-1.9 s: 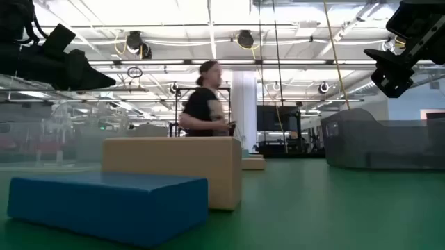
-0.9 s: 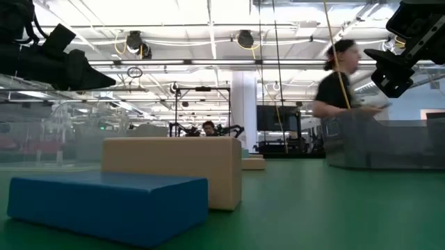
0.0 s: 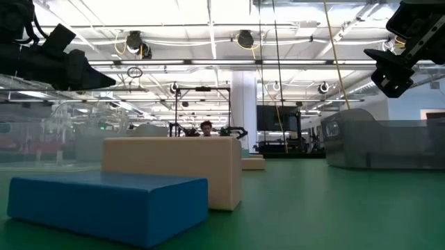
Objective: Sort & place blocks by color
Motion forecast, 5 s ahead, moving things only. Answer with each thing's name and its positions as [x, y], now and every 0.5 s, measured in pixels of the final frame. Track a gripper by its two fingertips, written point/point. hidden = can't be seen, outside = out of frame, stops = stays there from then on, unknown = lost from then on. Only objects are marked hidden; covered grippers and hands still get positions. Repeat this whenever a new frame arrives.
robot's right gripper: [406, 21]/[372, 64] [406, 15]/[371, 59] outside/[364, 25] outside/[330, 23] [302, 26]/[315, 39] [293, 70]/[311, 76] [319, 134]/[341, 141] [325, 139]/[347, 146] [332, 148]/[354, 154] [331, 158]/[350, 164] [352, 164]/[356, 164]

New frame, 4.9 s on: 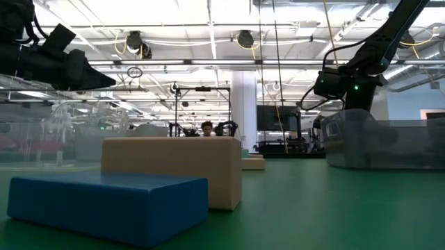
green block: hidden hidden [279, 78] [268, 59] [274, 24] [315, 27] [388, 89] [386, 122] [374, 150] [372, 156] [372, 156]
robot's left gripper: [111, 85]/[116, 83] [111, 85]/[116, 83] [111, 85]/[116, 83] [111, 85]/[116, 83] [111, 85]/[116, 83] [111, 85]/[116, 83] [111, 85]/[116, 83] [111, 85]/[116, 83] [111, 85]/[116, 83] [112, 83]/[117, 80] [110, 61]/[115, 52]
robot's right gripper: [349, 163]/[355, 164] [340, 152]/[344, 153] [280, 87]/[281, 89] [256, 50]/[257, 52] outside [315, 20]/[315, 24] [387, 93]/[386, 95] [384, 116]/[383, 118] [381, 112]/[379, 118] [337, 90]/[339, 100] [286, 61]/[291, 72]

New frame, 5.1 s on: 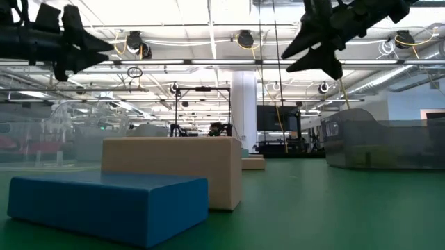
light blue block: [241, 156] [241, 156] [241, 156] [241, 155] [242, 155] [242, 155] [221, 99] [210, 38] [205, 9] stops
robot's left gripper: [111, 57]/[115, 47] [112, 40]/[114, 27] [118, 21]/[124, 12] [115, 2]/outside [116, 10]/outside [116, 12]/[122, 2] [121, 20]/[128, 10] [160, 29]/[166, 30] [188, 9]/[192, 4] outside [208, 15]/[214, 12]
robot's right gripper: [282, 58]/[286, 69] [270, 44]/[276, 57] [248, 60]/[257, 70] [228, 115]/[238, 117] [233, 155]/[243, 153] [236, 158]/[243, 156] [216, 111]/[221, 114] [208, 20]/[209, 30] [202, 5]/[202, 17] [200, 1]/[200, 13] [199, 2]/[200, 14]

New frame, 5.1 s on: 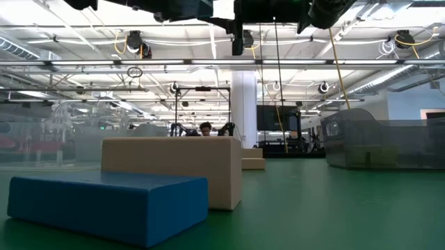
light blue block: [204, 9] [200, 13] [170, 44] [138, 109] [132, 124] [132, 127] [133, 127] hidden hidden hidden hidden
tan wooden block: [250, 155] [250, 155] [250, 155] [250, 155] [250, 155] [250, 155] [250, 155] [250, 155] [250, 155] [218, 86] [201, 46]
robot's left gripper: [207, 14]/[214, 10] [202, 16]/[207, 14] [171, 50]/[176, 47] [134, 113]/[139, 113] [122, 128]/[133, 131] [123, 130]/[135, 131] [125, 130]/[136, 130] [130, 128]/[141, 128] [132, 130]/[145, 126] [146, 94]/[156, 84] [173, 33]/[177, 13]
robot's right gripper: [199, 2]/[200, 14] [199, 10]/[201, 30] [233, 63]/[243, 78] [259, 88]/[270, 94] [238, 107]/[249, 111] [238, 138]/[247, 137] [240, 146]/[247, 143] [242, 151]/[248, 150] [254, 162]/[255, 162] [222, 107]/[224, 108] [207, 37]/[207, 39]

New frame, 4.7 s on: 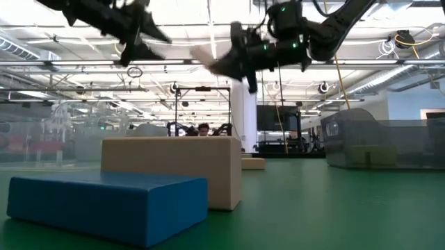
tan wooden block: [204, 58] [199, 37] [194, 16] [190, 4] [187, 12] [165, 39] [120, 86] [75, 132] [47, 160] stops
robot's left gripper: [166, 59]/[172, 43] [175, 29]/[177, 10] [190, 7]/outside outside outside [164, 52]/[166, 46] [68, 96]/[72, 93] [61, 106]/[70, 102] [87, 100]/[96, 94] [141, 62]/[147, 50] [143, 57]/[149, 46]
robot's right gripper: [210, 67]/[211, 69] [205, 30]/[205, 33] [193, 15]/[194, 18] [190, 6]/[190, 11] [207, 12]/[210, 26] [256, 14]/[258, 33] [255, 42]/[255, 59] [235, 73]/[237, 86] [207, 99]/[208, 108] [197, 140]/[199, 143] [195, 150]/[198, 152]

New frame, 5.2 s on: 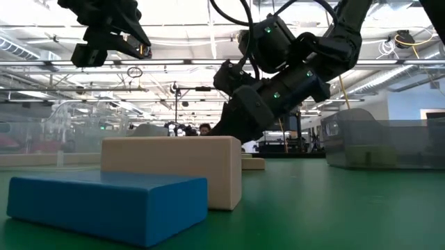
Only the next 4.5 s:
dark blue block: hidden hidden hidden hidden [215, 73] [267, 32] hidden hidden hidden hidden
robot's left gripper: [143, 58]/[149, 46] [143, 58]/[150, 46] [144, 58]/[150, 46] [144, 58]/[150, 46] [145, 59]/[152, 48] [157, 44]/[162, 32] [142, 27]/[146, 11] outside outside outside
robot's right gripper: [195, 151]/[197, 152] [193, 147]/[195, 149] [195, 162]/[197, 163] [184, 168]/[187, 170] [193, 108]/[195, 112] [241, 15]/[241, 30] outside outside outside outside

